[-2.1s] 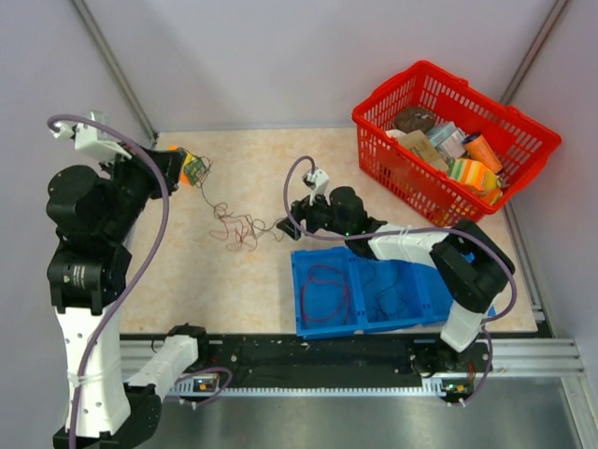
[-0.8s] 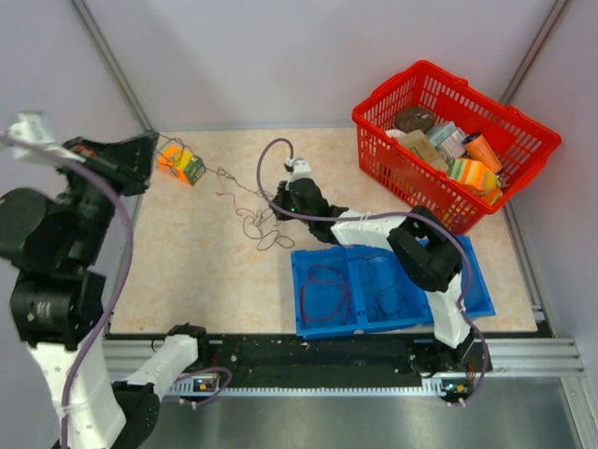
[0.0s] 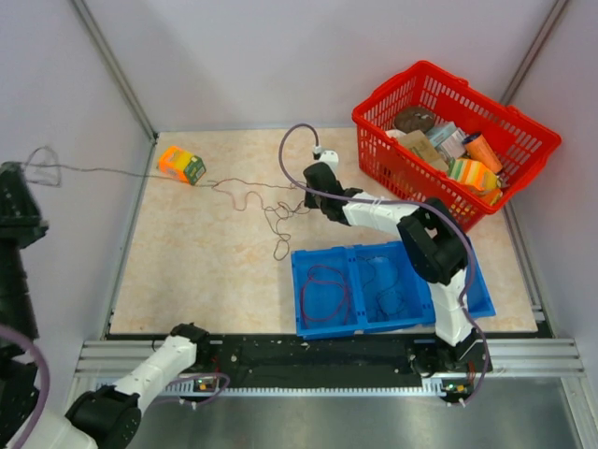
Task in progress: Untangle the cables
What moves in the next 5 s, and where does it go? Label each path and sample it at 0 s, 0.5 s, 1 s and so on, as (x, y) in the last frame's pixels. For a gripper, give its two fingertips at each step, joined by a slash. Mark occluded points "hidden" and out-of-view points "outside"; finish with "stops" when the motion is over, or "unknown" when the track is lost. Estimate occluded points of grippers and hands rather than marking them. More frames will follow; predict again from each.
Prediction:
thin black cable: (79, 170) (62, 176) (62, 250) (166, 168) (73, 260) (182, 194) (232, 161) (230, 169) (229, 170) (205, 170) (163, 170)
thin red cable: (250, 195) (247, 201) (208, 250) (240, 207) (201, 235) (243, 213) (265, 212) (275, 236) (267, 233) (270, 228) (279, 219)
robot's left gripper: (12, 159)/(12, 159) outside outside (133, 126)/(133, 126) outside (220, 124)/(220, 124) (202, 124)/(202, 124) (214, 133)/(214, 133) (213, 133)/(213, 133) (218, 134)/(218, 134) (162, 138)/(162, 138)
robot's right gripper: (309, 195)/(309, 195) (312, 199)/(312, 199) (312, 200)/(312, 200) (309, 196)/(309, 196) (311, 200)/(311, 200) (307, 201)/(307, 201) (287, 208)/(307, 201) (262, 196)/(276, 180) (266, 228)/(276, 212) (254, 223)/(260, 210) (285, 188)/(285, 188)

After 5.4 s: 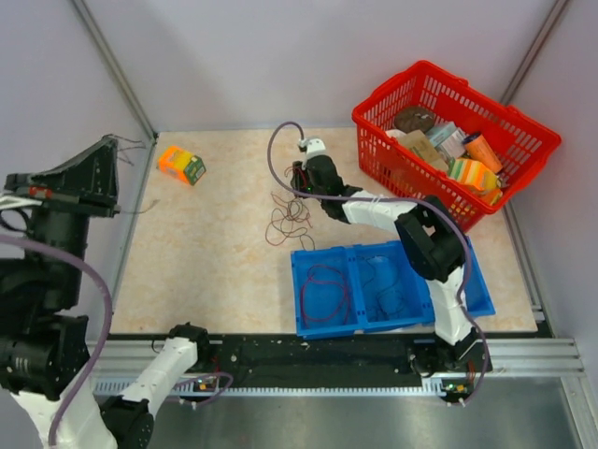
thin black cable: (127, 170) (250, 196) (308, 223) (357, 250) (381, 276) (383, 285) stops
thin red cable: (287, 211) (285, 223) (285, 224) (285, 224) (285, 224) (285, 224) (285, 224) (285, 224) (285, 224) (285, 224) (278, 236)
robot's left gripper: (111, 134)/(111, 134) (244, 165)/(244, 165) (308, 214)/(308, 214) (369, 225)/(369, 225) (381, 257)/(390, 259) (313, 209)/(333, 211) (256, 209)/(273, 196) (266, 226)/(280, 212) (263, 234)/(279, 222) (276, 236)/(282, 233) (273, 221)/(273, 221)
robot's right gripper: (291, 183)/(298, 181) (300, 206)/(321, 195) (353, 189)/(381, 181) (414, 180)/(447, 184) (422, 182)/(454, 188) (379, 177)/(407, 176) (294, 180)/(318, 178) (296, 193)/(320, 189) stops

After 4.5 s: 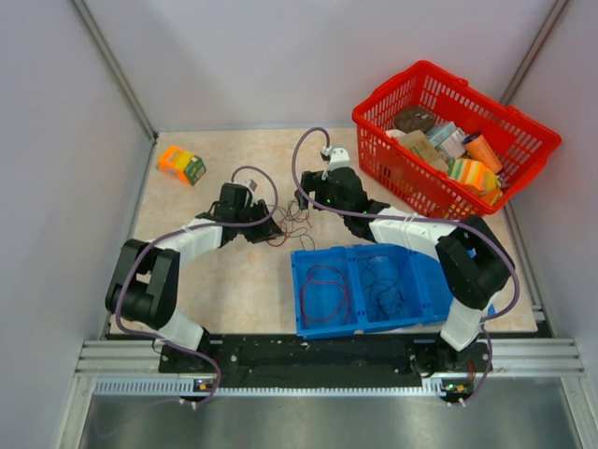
thin red cable: (285, 224) (278, 236) (271, 249) (271, 250) (271, 249) (269, 242) (257, 216) (247, 201) (240, 197) (232, 194) (221, 192)
thin black cable: (293, 222) (288, 229) (283, 236) (282, 237) (282, 237) (280, 237) (270, 239) (264, 239) (264, 239) (265, 239) (271, 236)
robot's left gripper: (276, 236)/(282, 233) (272, 220)/(272, 220) (254, 193)/(254, 193) (262, 244)/(272, 241) (274, 251)/(281, 250) (267, 220)/(267, 220) (254, 186)/(254, 186) (242, 175)/(242, 175) (223, 163)/(223, 163) (223, 164)/(223, 164) (218, 165)/(218, 165)
robot's right gripper: (296, 193)/(320, 188) (293, 196)/(316, 190) (269, 219)/(286, 208) (298, 202)/(318, 199) (302, 197)/(322, 196) (287, 205)/(306, 198) (269, 217)/(285, 210) (271, 231)/(283, 218) (252, 232)/(264, 219) (254, 236)/(262, 230) (253, 246)/(259, 240)

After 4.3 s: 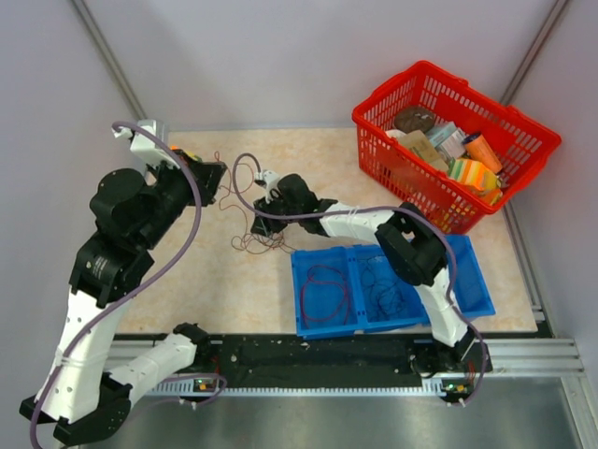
thin red cable: (235, 195) (224, 193) (213, 191) (189, 184) (186, 189) (208, 215) (237, 249) (245, 250) (253, 250) (259, 250) (265, 248)
thin black cable: (263, 239) (269, 237) (275, 235) (287, 223) (306, 217) (311, 216) (308, 213) (305, 220) (302, 227) stops
robot's left gripper: (223, 164)/(223, 164) (221, 164)/(221, 164) (215, 166)/(215, 166) (138, 156)/(138, 156) (72, 166)/(72, 166) (182, 162)/(182, 162) (231, 227)/(231, 227) (239, 224)/(239, 224) (260, 236)/(262, 235) (276, 239)/(286, 234) (283, 246)/(294, 243)
robot's right gripper: (251, 231)/(258, 225) (253, 242)/(259, 237) (252, 249)/(255, 245) (284, 216)/(284, 216) (321, 183)/(321, 183) (321, 191)/(321, 191) (306, 196)/(320, 192) (271, 217)/(285, 211) (277, 219)/(292, 214) (286, 210)/(300, 210) (287, 206)/(301, 206)

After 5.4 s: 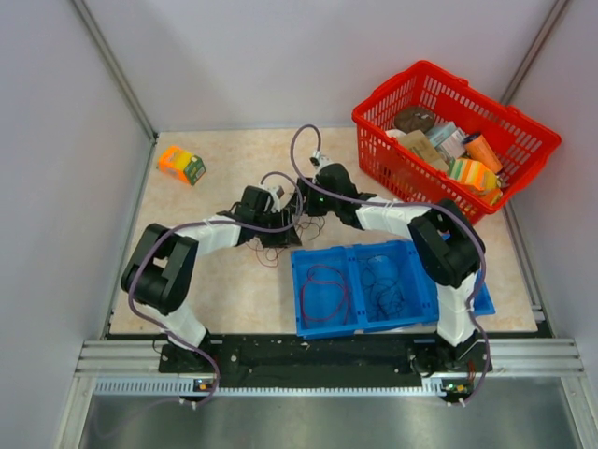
thin red cable: (270, 247) (278, 247) (270, 247) (244, 230) (136, 258) (81, 279) (207, 190) (240, 186) (283, 200) (302, 227) (311, 245)
thin black cable: (306, 224) (306, 223) (306, 220) (308, 212) (305, 197) (300, 190) stops
robot's left gripper: (288, 245)/(300, 244) (295, 246)/(295, 246) (283, 234)/(283, 234) (221, 195)/(221, 195) (66, 152)/(66, 152) (110, 111)/(110, 111) (222, 148)/(222, 148) (238, 114)/(238, 114) (265, 124)/(265, 124) (316, 197)/(316, 197) (325, 202)/(325, 202)
robot's right gripper: (286, 208)/(299, 208) (287, 209)/(295, 209) (290, 215)/(292, 215) (296, 210)/(296, 210) (291, 156)/(291, 156) (298, 167)/(302, 166) (289, 190)/(304, 186) (297, 184)/(317, 179) (331, 176)/(353, 172) (344, 166)/(367, 163) (345, 165)/(369, 162)

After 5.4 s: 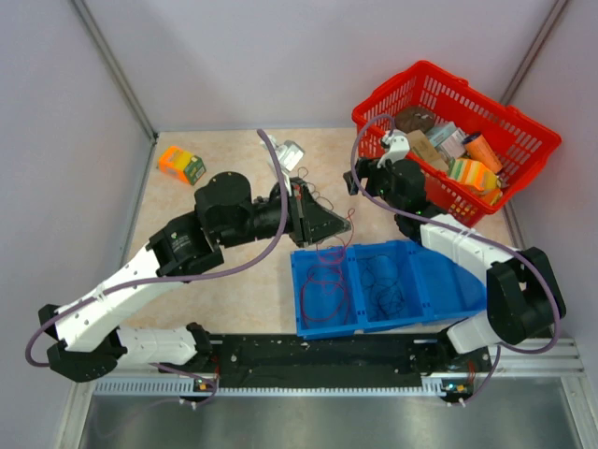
thin red cable: (332, 254) (323, 278) (324, 285) stops
robot's left gripper: (349, 223)/(349, 223) (336, 259)/(336, 259) (325, 256)/(331, 259) (322, 238)/(332, 239) (318, 245)/(329, 247) (327, 247)/(329, 247) (327, 256)/(327, 256) (319, 269)/(326, 271) (299, 224)/(318, 225) (257, 217)/(276, 217) (259, 231)/(277, 232)
robot's right gripper: (346, 173)/(369, 171) (347, 177)/(370, 173) (347, 176)/(370, 173) (346, 177)/(368, 173) (346, 177)/(368, 173) (346, 178)/(368, 174) (346, 178)/(368, 174) (346, 178)/(368, 174) (344, 179)/(366, 175) (305, 188)/(332, 180) (300, 207)/(324, 197)

